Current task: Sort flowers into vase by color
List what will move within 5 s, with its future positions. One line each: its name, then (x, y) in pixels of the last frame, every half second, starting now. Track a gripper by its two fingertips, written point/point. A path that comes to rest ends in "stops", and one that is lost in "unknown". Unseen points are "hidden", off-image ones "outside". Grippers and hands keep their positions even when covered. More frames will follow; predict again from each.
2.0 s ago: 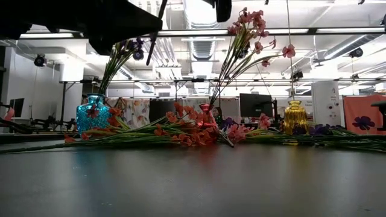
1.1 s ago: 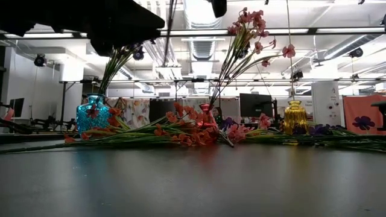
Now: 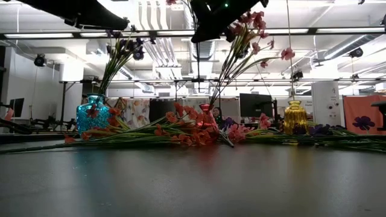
pink flower bunch: (194, 27) (192, 33) (192, 34) (192, 37) (190, 44) (182, 61) (176, 65) stops
left gripper: (128, 22)/(125, 28) (128, 24)/(125, 29) (128, 24)/(125, 29) (128, 24)/(125, 30) (128, 24)/(125, 30) (128, 27)/(124, 32) (118, 39)/(117, 51) (107, 53)/(112, 70) (104, 59)/(110, 77) (100, 54)/(107, 76) (105, 61)/(112, 80)
right gripper: (191, 40)/(195, 42) (191, 49)/(194, 51) (191, 51)/(195, 53) (191, 53)/(195, 55) (191, 54)/(196, 57) (191, 53)/(199, 56) (199, 32)/(208, 38) (208, 11)/(215, 16) (215, 4)/(219, 5) (217, 1)/(221, 2) outside

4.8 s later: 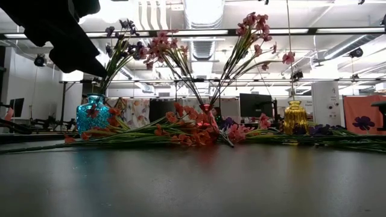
orange flower bunch: (133, 136) (133, 136) (133, 136) (133, 136) (133, 136) (157, 117) (180, 98) hidden hidden hidden hidden
orange flower bunch: (152, 128) (152, 128) (152, 128) (152, 128) (152, 128) (167, 119) (181, 111) (185, 117) (182, 133) (181, 136) (181, 136)
left gripper: (100, 54)/(107, 76) (112, 72)/(119, 87) (105, 66)/(111, 107) (102, 122)/(93, 130) (81, 136)/(74, 149) (84, 112)/(79, 120) (87, 87)/(84, 91) outside outside outside outside

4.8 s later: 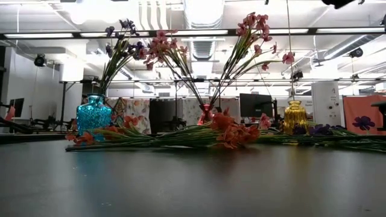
orange flower bunch: hidden hidden (126, 4) (187, 14) (259, 27) (263, 29) (273, 27) (295, 25) (306, 27) (304, 32) (302, 36)
left gripper: outside outside outside outside (133, 2)/(133, 9) (131, 9)/(131, 15) (131, 12)/(131, 18) (131, 13)/(131, 18) (133, 13)/(133, 18) (138, 16)/(135, 21) (139, 18)/(136, 23)
right gripper: outside outside outside outside (245, 2)/(250, 4) (252, 16)/(256, 19) (264, 26)/(269, 29) (288, 30)/(293, 33) (298, 37)/(304, 40) (294, 46)/(300, 48) (291, 51)/(297, 53)

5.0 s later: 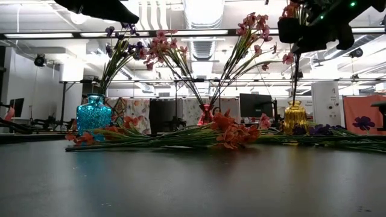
orange flower bunch: (302, 36) (300, 40) (299, 47) (300, 61) (302, 61) (305, 61) (305, 61) stops
left gripper: (139, 18)/(136, 23) (139, 18)/(136, 23) (139, 17)/(136, 23) (128, 18)/(131, 30) (98, 32)/(110, 56) (91, 44)/(101, 75) (99, 69)/(104, 93) (110, 96)/(111, 112) (121, 123)/(118, 131) (129, 137)/(125, 142) (136, 148)/(132, 151)
right gripper: (291, 51)/(297, 53) (286, 54)/(298, 56) (283, 57)/(300, 60) (286, 57)/(306, 63) (294, 48)/(314, 55) (304, 46)/(323, 55) (307, 35)/(324, 47) (308, 21)/(323, 37) (309, 8)/(322, 27) (306, 3)/(314, 17) (302, 0)/(305, 8)

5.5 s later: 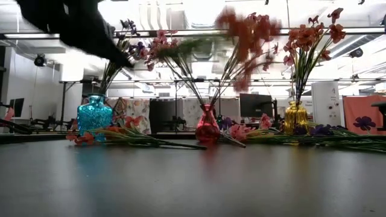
orange flower bunch: (202, 47) (112, 11) hidden hidden hidden (133, 2) (133, 1) hidden hidden (275, 22) (277, 26)
left gripper: (134, 65)/(131, 68) outside outside outside outside outside outside outside outside (147, 0)/(145, 4) (144, 2)/(143, 6)
right gripper: outside outside outside outside outside outside outside outside outside (268, 18)/(273, 20) (271, 28)/(276, 30)

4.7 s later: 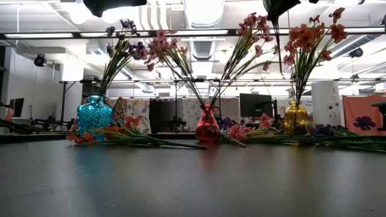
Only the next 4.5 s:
orange flower bunch: (275, 22) (278, 29) (279, 36) (279, 41) (280, 44) (281, 44) (282, 45) (284, 49) (285, 57) (286, 65)
left gripper: (147, 0)/(145, 4) (143, 3)/(142, 7) (145, 1)/(141, 9) (145, 1)/(141, 10) (145, 1)/(141, 10) (145, 1)/(141, 11) stops
right gripper: (268, 18)/(273, 20) (273, 35)/(278, 37) (274, 47)/(280, 48) (274, 53)/(280, 54) (274, 56)/(282, 56) (273, 54)/(288, 49) (272, 51)/(294, 42) (273, 47)/(298, 38) (275, 42)/(300, 36) (277, 38)/(302, 34)

